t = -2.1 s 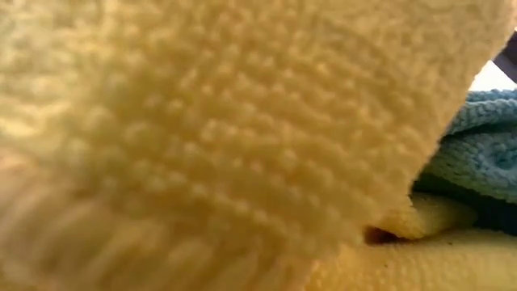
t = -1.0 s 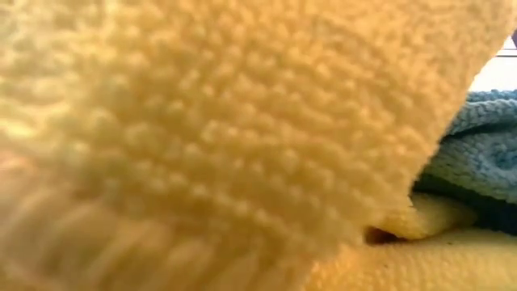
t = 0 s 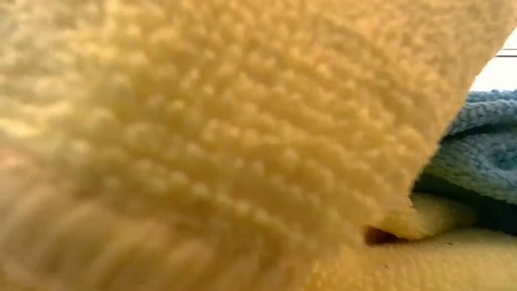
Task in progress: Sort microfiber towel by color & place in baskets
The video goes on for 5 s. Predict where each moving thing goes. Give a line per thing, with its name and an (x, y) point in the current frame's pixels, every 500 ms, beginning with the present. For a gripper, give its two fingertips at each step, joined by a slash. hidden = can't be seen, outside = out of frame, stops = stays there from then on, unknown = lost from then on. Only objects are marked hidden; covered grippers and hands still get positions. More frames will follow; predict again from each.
robot's left gripper: (153, 106)/(153, 104) (126, 68)/(126, 65) (25, 45)/(28, 37) outside outside outside outside outside (261, 20)/(261, 20) (282, 110)/(282, 110) (277, 150)/(279, 150)
robot's right gripper: (378, 99)/(382, 108) (390, 103)/(392, 113) (407, 92)/(404, 102) (409, 91)/(406, 101) (409, 90)/(406, 101) (409, 90)/(406, 101) (409, 91)/(406, 101) (407, 91)/(405, 101) (408, 94)/(406, 103) stops

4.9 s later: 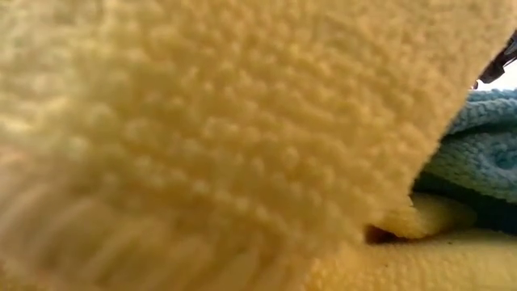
yellow microfiber towel: (234, 113) (234, 113) (234, 113) (234, 113) (234, 113) (234, 113) (234, 113) (235, 117) (236, 123) (238, 130) (240, 137)
robot's left gripper: (279, 145)/(280, 145) (271, 157)/(279, 156) (269, 123)/(277, 120) (229, 111)/(235, 110) (220, 75)/(225, 74) (164, 60)/(165, 54) (136, 101)/(135, 96) (136, 111)/(135, 108) stops
robot's right gripper: (409, 95)/(406, 104) (409, 96)/(406, 104) (409, 96)/(406, 104) (409, 96)/(406, 105) (409, 97)/(408, 107) (409, 98)/(411, 110) (374, 1)/(371, 26) (294, 1)/(290, 21) (255, 68)/(249, 88) (265, 69)/(264, 72) (249, 42)/(247, 47)

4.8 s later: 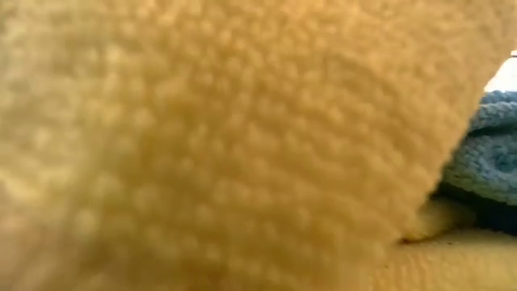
yellow microfiber towel: (239, 136) (241, 140) (243, 144) (242, 136) (238, 90) (256, 74) (265, 50) (275, 26) (263, 29) (241, 39) (284, 84)
robot's right gripper: (254, 46)/(253, 47) (249, 33)/(244, 54) outside/(242, 32) outside/(225, 25) (249, 99)/(250, 116) (268, 26)/(267, 27) outside outside outside outside (288, 53)/(288, 53)

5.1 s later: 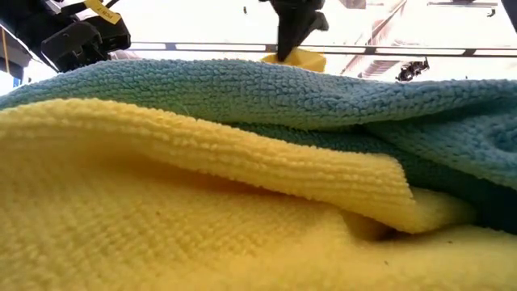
robot's left gripper: (135, 111)/(135, 108) (135, 112)/(135, 108) (134, 112)/(134, 109) (134, 113)/(134, 109) (133, 113)/(133, 110) (132, 114)/(132, 111) (132, 114)/(133, 110) (137, 112)/(139, 109) (137, 126)/(145, 125) (122, 156)/(131, 156) (126, 186)/(129, 186)
robot's right gripper: (279, 61)/(279, 61) (237, 109)/(237, 109) (222, 154)/(222, 154) (217, 182)/(218, 182) (220, 142)/(227, 145) (244, 113)/(250, 114) (318, 71)/(321, 78) (387, 72)/(387, 79) (397, 99)/(398, 105) stops

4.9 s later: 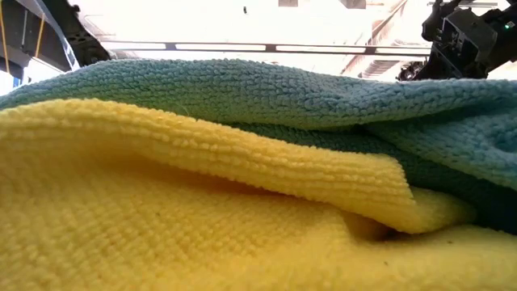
robot's left gripper: (122, 184)/(129, 185) (168, 136)/(168, 136) (223, 61)/(223, 61) (271, 74)/(271, 74) (286, 107)/(286, 107) (285, 153)/(285, 153) (283, 160)/(283, 161) (282, 142)/(286, 142) (274, 112)/(277, 112) (241, 85)/(243, 81) (179, 94)/(180, 90)
robot's right gripper: (397, 99)/(398, 105) (397, 99)/(398, 105) (397, 99)/(398, 105) (397, 99)/(398, 105) (397, 99)/(398, 105) (397, 99)/(398, 104) (398, 100)/(398, 105) (398, 101)/(399, 106) (399, 102)/(399, 107) (407, 109)/(407, 115) (420, 94)/(418, 106)

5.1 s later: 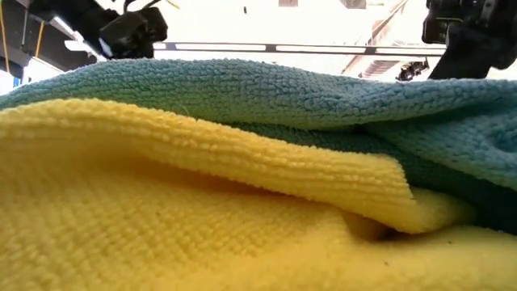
yellow microfiber towel: hidden hidden hidden hidden hidden (456, 32) (401, 35) (346, 39) (313, 40) hidden hidden
robot's right gripper: (426, 91)/(425, 104) outside outside outside outside outside outside outside outside (324, 15)/(324, 15) (310, 92)/(310, 92)

